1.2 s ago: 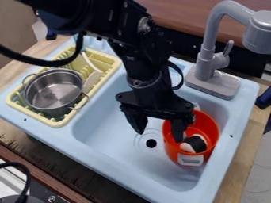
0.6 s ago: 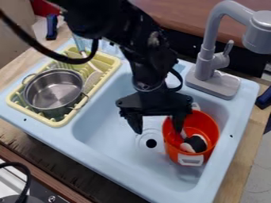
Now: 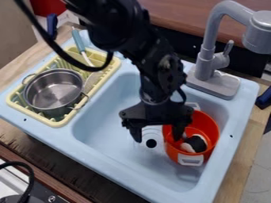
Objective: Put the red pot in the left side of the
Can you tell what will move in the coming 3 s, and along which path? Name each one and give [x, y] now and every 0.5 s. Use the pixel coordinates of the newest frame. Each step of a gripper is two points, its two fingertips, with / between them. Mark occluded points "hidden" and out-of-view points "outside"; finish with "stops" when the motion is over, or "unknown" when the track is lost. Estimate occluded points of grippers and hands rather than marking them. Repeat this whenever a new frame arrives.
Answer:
red pot with white handles: [191, 136] [191, 136] [177, 136] [161, 136] [146, 135] [132, 133] [123, 132]
black and white toy sushi: [194, 144] [194, 144] [179, 145] [162, 146] [148, 144] [135, 141] [127, 140]
black robot gripper: [139, 142]/[176, 141] [151, 152]/[174, 148] [143, 152]/[158, 148] [130, 149]/[141, 146] [114, 146]/[131, 143] [98, 143]/[120, 139] [89, 142]/[114, 136]

